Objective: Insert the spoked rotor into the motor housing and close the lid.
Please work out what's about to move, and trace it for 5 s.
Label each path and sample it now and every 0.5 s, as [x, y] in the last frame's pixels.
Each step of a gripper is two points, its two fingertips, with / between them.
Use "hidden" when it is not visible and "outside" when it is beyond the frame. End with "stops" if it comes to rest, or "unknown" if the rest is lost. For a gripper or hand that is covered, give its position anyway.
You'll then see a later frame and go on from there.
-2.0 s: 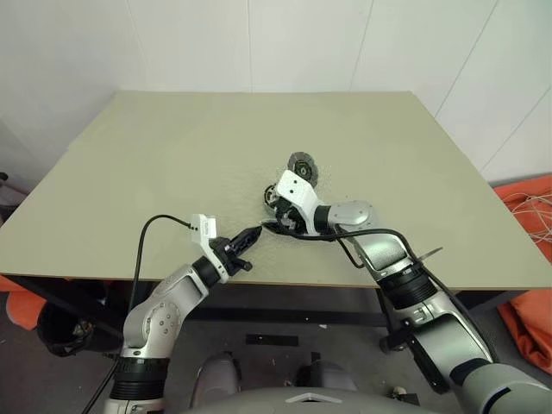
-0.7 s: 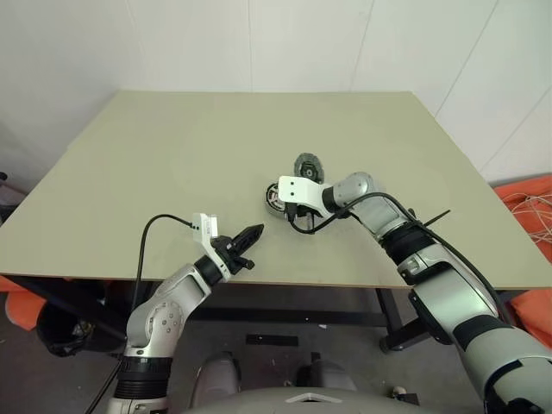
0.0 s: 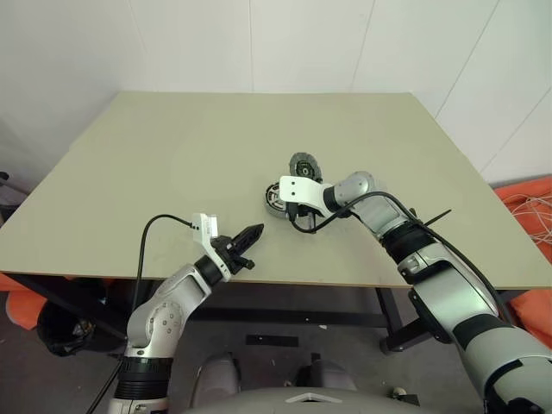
round gray motor housing with spoked rotor: [285, 199] [282, 208] stops
round gray motor lid: [305, 170] [303, 177] [304, 179] [303, 179] [303, 179] [311, 181] [317, 185] [317, 191] [313, 194] stops
right gripper: [284, 211]/[290, 195] [277, 221]/[283, 199] [268, 218]/[276, 198] [274, 223]/[281, 200] [284, 230]/[290, 205] [285, 226]/[291, 203] [281, 221]/[286, 199] [275, 219]/[280, 195] [260, 219]/[272, 191] [280, 201]/[293, 179] [328, 188]/[336, 174]

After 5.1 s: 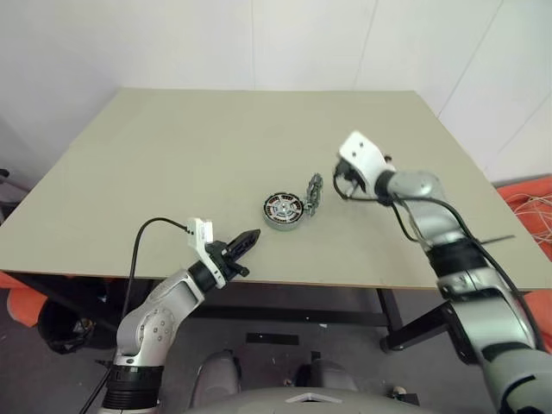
round gray motor lid: [314, 194] [304, 193] [294, 191] [281, 206] stops
right gripper: [338, 185]/[344, 173] [318, 188]/[322, 181] [298, 191]/[299, 188] [273, 204]/[275, 201] [273, 188]/[276, 184] [271, 194]/[282, 181] [270, 207]/[285, 188] [270, 214]/[287, 192] stops

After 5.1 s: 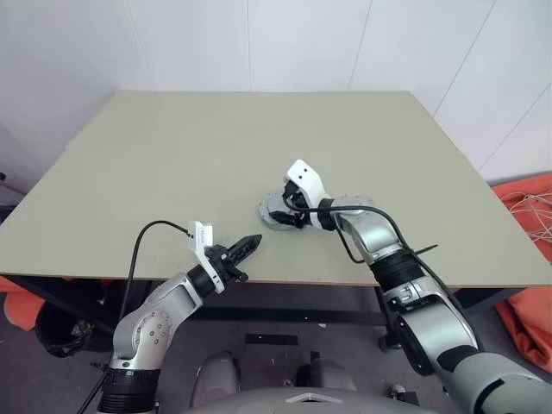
round gray motor housing with spoked rotor: [279, 211] [280, 211] [280, 211] [281, 212] [282, 212] [283, 213] [287, 214] [290, 215] stops
round gray motor lid: [279, 207] [280, 207] [280, 207] [281, 207] [282, 207] [284, 207] [287, 208] [291, 209] stops
left gripper: [262, 235]/[260, 239] [261, 235]/[260, 239] [237, 187]/[235, 192] [251, 191]/[249, 196] [268, 193]/[265, 198] [277, 196]/[274, 201] [279, 197]/[276, 202] [280, 198]/[279, 203] stops
right gripper: [268, 214]/[284, 193] [269, 211]/[285, 191] [269, 212]/[285, 191] [270, 212]/[285, 192] [270, 213]/[285, 192] [273, 212]/[290, 191] [280, 208]/[300, 187] [286, 204]/[310, 184] [301, 192]/[322, 194] [306, 196]/[323, 215] [301, 204]/[316, 227]

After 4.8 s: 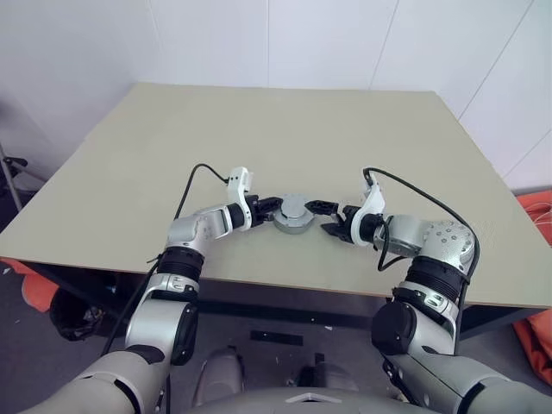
round gray motor housing with spoked rotor: [293, 215] [293, 215] [292, 215] [292, 213] [289, 210] [288, 210] [289, 211] [285, 210] [281, 209] stops
round gray motor lid: [294, 210] [293, 210] [293, 209] [292, 207] [289, 203] [289, 203] [289, 205] [285, 204] [281, 202] stops
right gripper: [304, 204]/[320, 226] [297, 202]/[309, 227] [298, 200]/[307, 227] [301, 195]/[307, 223] [302, 204]/[305, 216] [300, 205]/[304, 216] [295, 196]/[304, 223] [294, 200]/[301, 219] [293, 204]/[298, 215] [288, 200]/[295, 217] [284, 198]/[292, 219]

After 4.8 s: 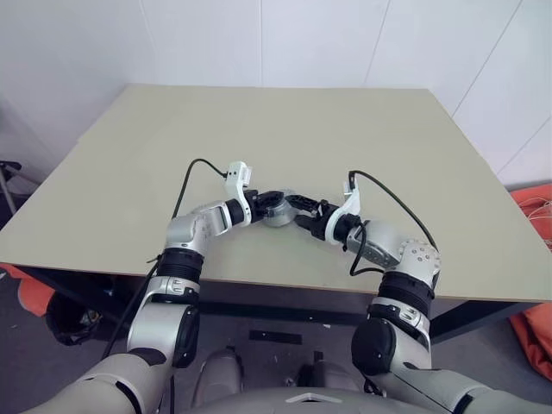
round gray motor housing with spoked rotor: [279, 209] [276, 209] [271, 209] [269, 208] [268, 204] [266, 189] [264, 188] [265, 190] [262, 192] [256, 196] [229, 198]
round gray motor lid: [279, 203] [276, 203] [271, 203] [269, 202] [268, 198] [266, 183] [264, 182] [265, 184] [262, 187] [256, 192] [229, 194]
left gripper: [285, 193]/[283, 198] [285, 193]/[283, 197] [287, 193]/[284, 197] [280, 190]/[277, 194] [247, 185]/[246, 190] [240, 210]/[239, 220] [240, 193]/[241, 213] [251, 175]/[252, 201] [259, 174]/[258, 196] [256, 181]/[255, 197] [229, 184]/[229, 200]
right gripper: [285, 198]/[293, 218] [281, 200]/[289, 219] [275, 208]/[282, 219] [274, 207]/[281, 219] [274, 203]/[281, 216] [274, 190]/[280, 203] [272, 188]/[279, 202] [273, 191]/[279, 205] [271, 194]/[278, 207] [274, 186]/[280, 206] [293, 188]/[302, 211]

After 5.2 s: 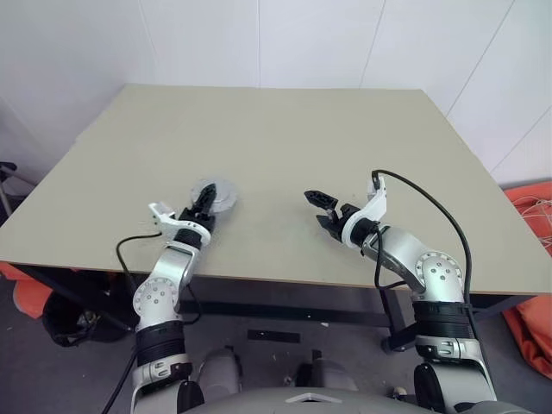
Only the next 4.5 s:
round gray motor housing with spoked rotor: [213, 198] [170, 210] [166, 212] [163, 216] [162, 218] [171, 215] [167, 217] stops
round gray motor lid: [213, 194] [170, 207] [166, 209] [162, 212] [161, 215] [170, 212] [166, 213] stops
left gripper: [214, 184]/[214, 200] [168, 195]/[170, 210] [164, 189]/[167, 214] [159, 196]/[163, 223] [166, 210]/[168, 238] [229, 207]/[221, 235] [228, 207]/[227, 214] [212, 207]/[213, 213] [205, 205]/[206, 210] [202, 204]/[203, 210]
right gripper: [304, 193]/[316, 216] [295, 195]/[307, 216] [294, 194]/[306, 216] [295, 191]/[306, 214] [294, 189]/[304, 211] [292, 193]/[302, 212] [303, 202]/[306, 207] [337, 222]/[342, 223] [355, 218]/[359, 218] [352, 215]/[356, 216]

